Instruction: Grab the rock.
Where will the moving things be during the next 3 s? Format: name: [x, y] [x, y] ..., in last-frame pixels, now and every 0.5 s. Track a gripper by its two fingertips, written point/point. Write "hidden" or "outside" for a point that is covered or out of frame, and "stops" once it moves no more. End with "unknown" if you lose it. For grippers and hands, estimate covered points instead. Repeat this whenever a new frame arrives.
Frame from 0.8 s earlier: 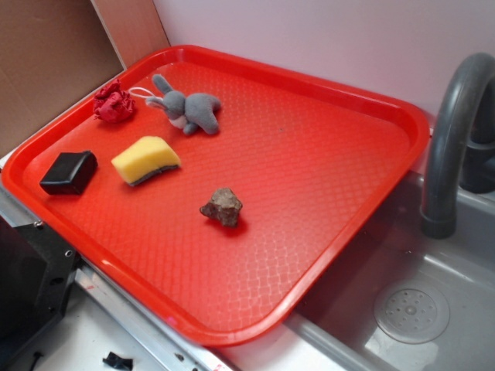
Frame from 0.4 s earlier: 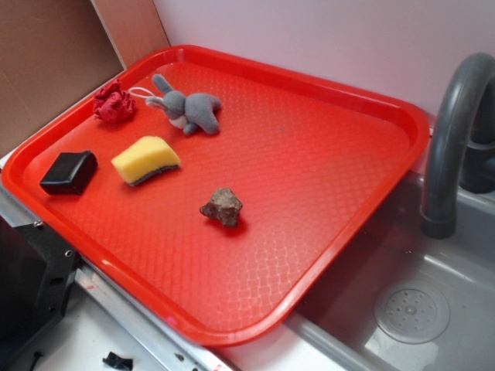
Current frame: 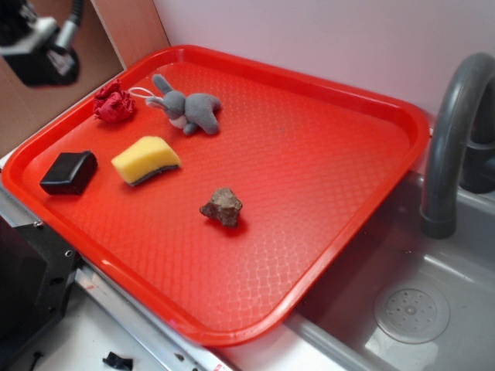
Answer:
brown rock: [222, 207] [222, 207] [222, 207] [228, 206] [229, 184] [228, 158] [162, 92]
robot's right gripper: outside/[50, 69] [93, 162]/[168, 127] [181, 202]/[240, 160] [217, 224]/[272, 188] [237, 226]/[277, 203] [223, 191]/[266, 179] [181, 106]/[227, 109]

